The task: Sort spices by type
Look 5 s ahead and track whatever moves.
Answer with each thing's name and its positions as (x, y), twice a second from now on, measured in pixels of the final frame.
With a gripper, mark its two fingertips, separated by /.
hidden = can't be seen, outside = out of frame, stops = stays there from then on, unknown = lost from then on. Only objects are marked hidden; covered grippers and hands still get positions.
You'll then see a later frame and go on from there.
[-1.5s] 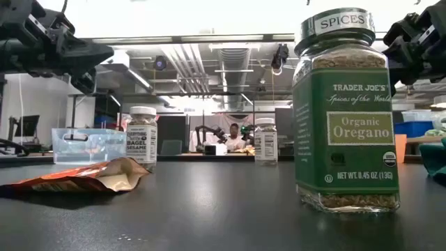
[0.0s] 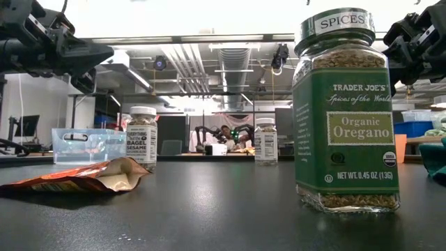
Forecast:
robot's left gripper: (113, 51)/(113, 51) (113, 51)/(113, 51) (113, 51)/(113, 51) (112, 23)/(112, 23) outside outside outside outside (148, 8)/(148, 8) (142, 6)/(142, 6) (143, 7)/(143, 7)
robot's right gripper: (352, 81)/(351, 82) (352, 81)/(351, 82) (352, 78)/(350, 80) (334, 29)/(334, 31) (303, 12)/(304, 14) (280, 33)/(282, 34) (289, 85)/(291, 85) (278, 102)/(280, 103) (268, 102)/(282, 104) (253, 118)/(276, 121) (258, 130)/(274, 131)

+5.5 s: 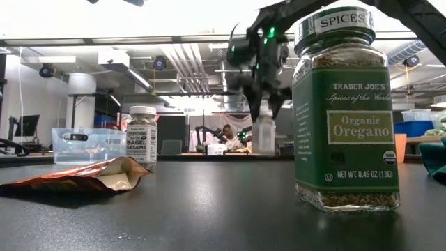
white-capped seasoning jar: (263, 132) (291, 94) hidden hidden hidden hidden hidden hidden hidden hidden hidden
robot's right gripper: (258, 118)/(271, 120) (286, 85)/(297, 88) (327, 98)/(340, 98) (333, 110)/(345, 109) (335, 117)/(346, 116) (333, 123)/(344, 122) (332, 125)/(343, 124) (332, 130)/(343, 129) (331, 130)/(347, 129) (327, 105)/(342, 103) (298, 46)/(310, 49)

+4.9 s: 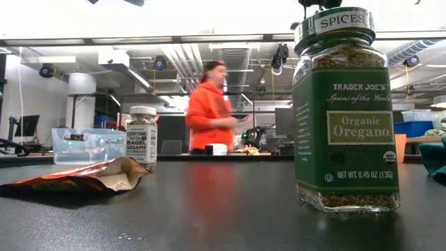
open orange snack bag: (82, 178) (82, 178) (82, 178) (82, 178) (82, 178) (82, 178) (82, 178) (83, 178) (87, 179) (93, 181) (66, 174)
robot's left gripper: (144, 8)/(144, 8) (155, 12)/(155, 12) (132, 22)/(132, 22) outside (32, 54)/(32, 54) (49, 93)/(49, 92) (85, 101)/(82, 91) (48, 162)/(57, 154) (44, 193)/(57, 188) (53, 196)/(53, 195) (37, 137)/(37, 137)
robot's right gripper: (304, 56)/(316, 59) (281, 26)/(289, 35) (292, 56)/(300, 61) (284, 62)/(292, 67) (280, 60)/(288, 65) (276, 60)/(284, 65) (271, 59)/(282, 64) (267, 60)/(277, 64) stops

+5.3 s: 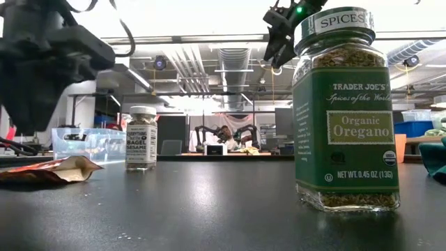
open orange snack bag: (49, 171) (49, 170) (50, 169) (59, 141) (72, 96) (86, 50) (92, 76) (97, 102) (99, 116) (99, 127) (100, 137)
robot's left gripper: (23, 129)/(36, 128) outside/(33, 174) (2, 193)/(24, 192) (30, 185)/(31, 185) (39, 116)/(39, 116) (89, 47)/(89, 47) (103, 70)/(103, 70) (100, 100)/(100, 100) (99, 111)/(99, 111) (102, 118)/(102, 118) (103, 119)/(103, 119)

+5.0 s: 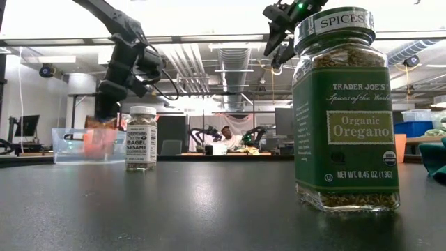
open orange snack bag: (100, 137) (97, 154) stops
robot's left gripper: (103, 119)/(103, 119) (114, 94)/(116, 95) (123, 44)/(126, 41) (123, 40)/(126, 36) (132, 52)/(134, 47) (140, 51)/(136, 43) (150, 47)/(146, 39) (160, 45)/(157, 38) (167, 41)/(166, 34) stops
robot's right gripper: (266, 55)/(279, 62) (266, 55)/(278, 62) (250, 38)/(261, 48) (251, 39)/(261, 48) (253, 42)/(264, 52) (264, 41)/(275, 51) (280, 44)/(292, 55) (321, 35)/(344, 49) (351, 60)/(383, 65) (360, 115)/(394, 115) (360, 123)/(381, 124)

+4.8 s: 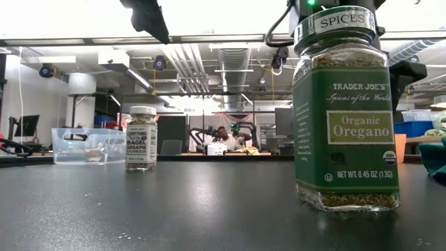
green-labelled spice jar: hidden hidden (225, 48) (202, 37) (200, 36) hidden hidden hidden hidden hidden hidden
robot's left gripper: (168, 41)/(166, 34) (175, 34)/(175, 26) (195, 32)/(199, 19) (195, 51)/(202, 45) (193, 47)/(197, 43) outside outside outside outside outside outside
robot's right gripper: (355, 123)/(386, 125) (320, 94)/(337, 101) (225, 36)/(237, 50) (203, 21)/(214, 37) (202, 18)/(214, 37) outside outside outside outside outside outside

